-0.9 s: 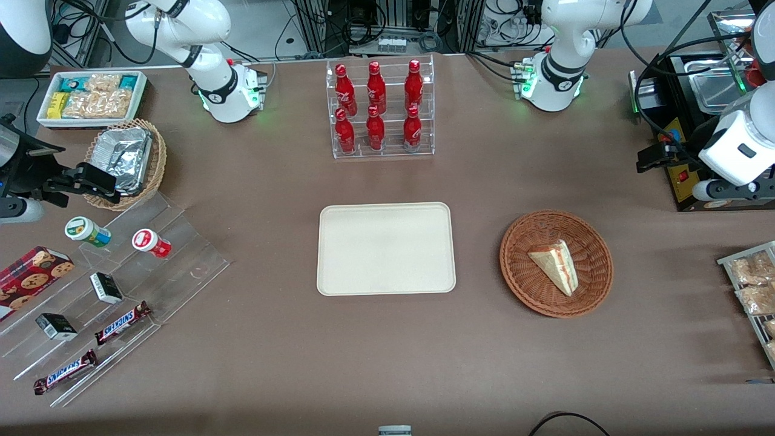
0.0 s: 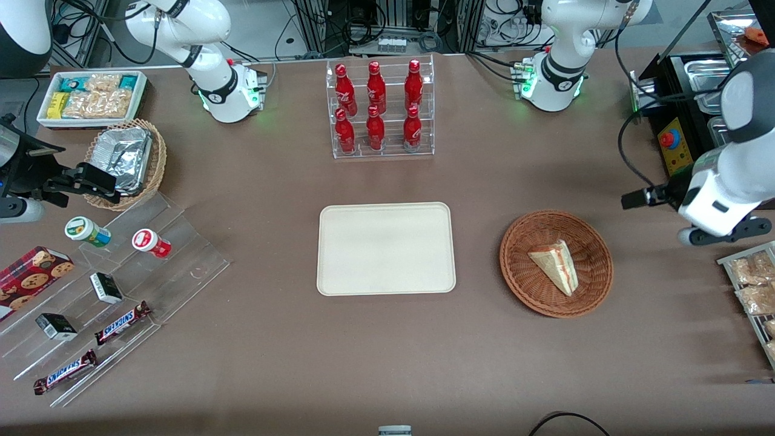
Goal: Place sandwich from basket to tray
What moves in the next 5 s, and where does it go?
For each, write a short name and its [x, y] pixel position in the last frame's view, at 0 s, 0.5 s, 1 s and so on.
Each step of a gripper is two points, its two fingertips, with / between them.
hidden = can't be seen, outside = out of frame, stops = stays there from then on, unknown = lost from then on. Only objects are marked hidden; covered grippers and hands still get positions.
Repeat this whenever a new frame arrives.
triangular sandwich: [556, 265] [556, 265] [556, 265] [556, 265] [556, 265] [557, 266] [556, 265] [540, 256] [490, 253] [440, 250] [405, 241]
gripper: [625, 204]/[667, 196] [602, 230]/[637, 213] [574, 248]/[601, 225] [559, 260]/[584, 239] [552, 259]/[576, 238] [550, 258]/[572, 238] [554, 257]/[562, 250] [548, 242]/[552, 239] [500, 228]/[505, 225] [433, 228]/[438, 227] [401, 222]/[406, 221]

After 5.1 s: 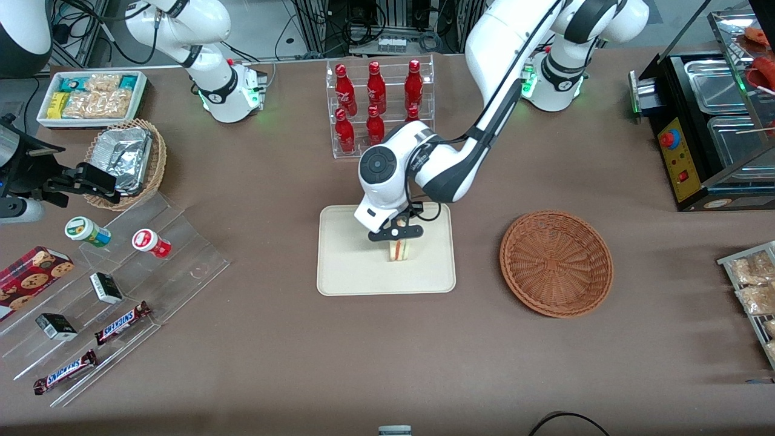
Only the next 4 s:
gripper: [398, 221]/[403, 220] [399, 227]/[404, 226] [394, 229]/[406, 227] [392, 231]/[427, 221] [471, 206]/[510, 185] [554, 198]/[598, 180] [628, 188]/[676, 178] [639, 170]/[687, 167] [659, 159]/[706, 156]

